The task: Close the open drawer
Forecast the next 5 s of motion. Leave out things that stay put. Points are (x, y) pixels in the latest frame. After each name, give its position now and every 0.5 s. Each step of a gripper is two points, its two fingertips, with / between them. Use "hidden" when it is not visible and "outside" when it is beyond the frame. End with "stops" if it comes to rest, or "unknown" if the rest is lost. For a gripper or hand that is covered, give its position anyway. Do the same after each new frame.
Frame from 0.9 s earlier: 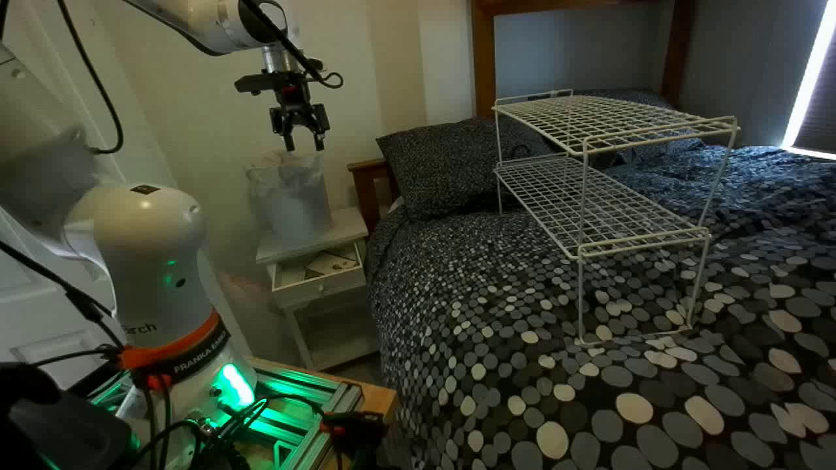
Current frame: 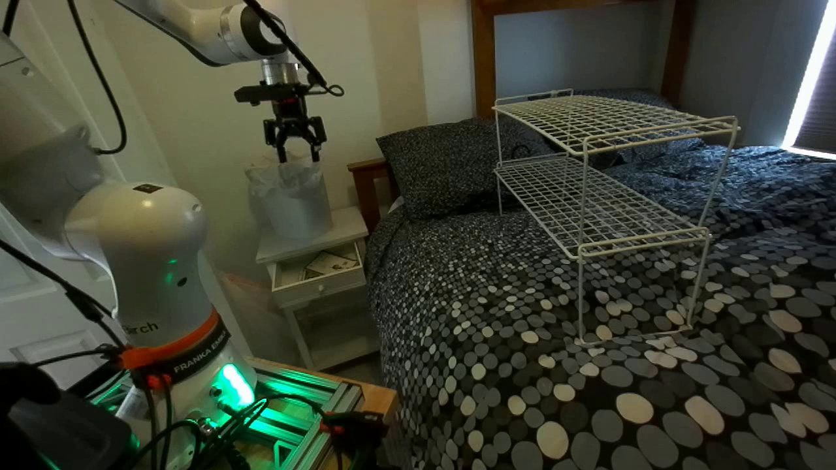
gripper: (317, 162)/(287, 163) (307, 211)/(274, 214) (319, 237)/(288, 244) (321, 246)/(290, 252) (322, 246)/(292, 253) (334, 273)/(304, 281) (334, 285)/(307, 293) (336, 291)/(309, 299) (337, 287)/(312, 295) stops

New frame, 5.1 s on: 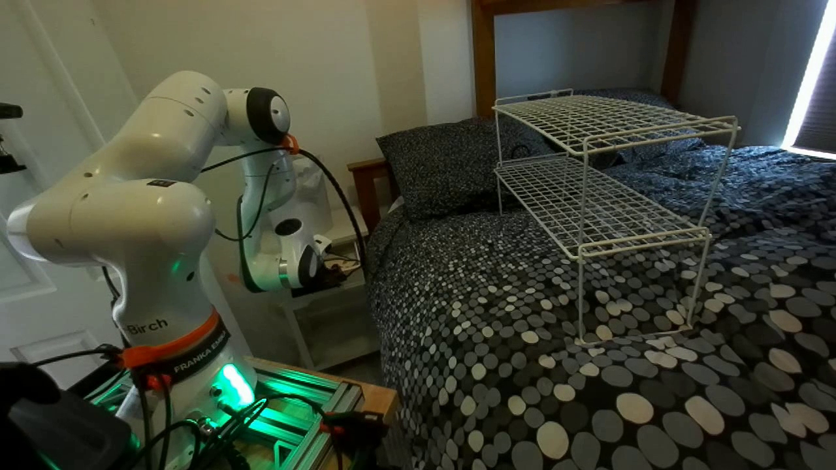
gripper: (336, 285)/(311, 291) (337, 271)/(313, 279) (338, 270)/(314, 278) (337, 268)/(313, 276) (336, 264)/(313, 271) (335, 261)/(313, 267) (335, 260)/(313, 266) (340, 270)/(317, 275) (335, 267)/(311, 271) (347, 242)/(323, 246) (364, 198)/(341, 196)

